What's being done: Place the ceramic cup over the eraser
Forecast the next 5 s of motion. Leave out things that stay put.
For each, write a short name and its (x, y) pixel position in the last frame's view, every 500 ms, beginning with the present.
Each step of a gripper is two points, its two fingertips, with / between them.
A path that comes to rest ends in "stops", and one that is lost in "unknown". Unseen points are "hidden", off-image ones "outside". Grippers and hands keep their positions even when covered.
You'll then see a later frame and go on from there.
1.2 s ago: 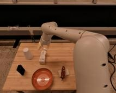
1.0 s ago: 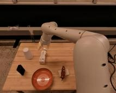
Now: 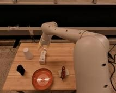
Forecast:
robot's right gripper: (38, 50)/(48, 48) (38, 50)/(48, 48) (38, 50)/(48, 48) (38, 50)/(48, 48) (38, 50)/(48, 48) (38, 50)/(48, 48) (38, 50)/(47, 48) (30, 50)/(39, 46) (23, 53)/(32, 48) (23, 52)/(31, 46) (22, 52)/(30, 47)

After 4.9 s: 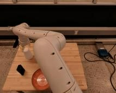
white ceramic cup: (28, 54) (28, 54) (28, 54) hidden hidden (26, 51) (23, 55) (18, 64) (17, 67) (18, 67) (19, 68)
robot's right gripper: (22, 52)/(30, 47) (22, 54)/(29, 48) (22, 55)/(29, 49) (25, 54)/(28, 52) (26, 51)/(26, 50) (26, 49)/(26, 48) (23, 51)/(23, 51) (16, 60)/(17, 59) (15, 64)/(16, 63) (15, 66)/(17, 63) (13, 71)/(21, 61)

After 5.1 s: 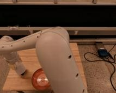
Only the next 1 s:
white ceramic cup: (20, 68) (23, 69) (25, 70)

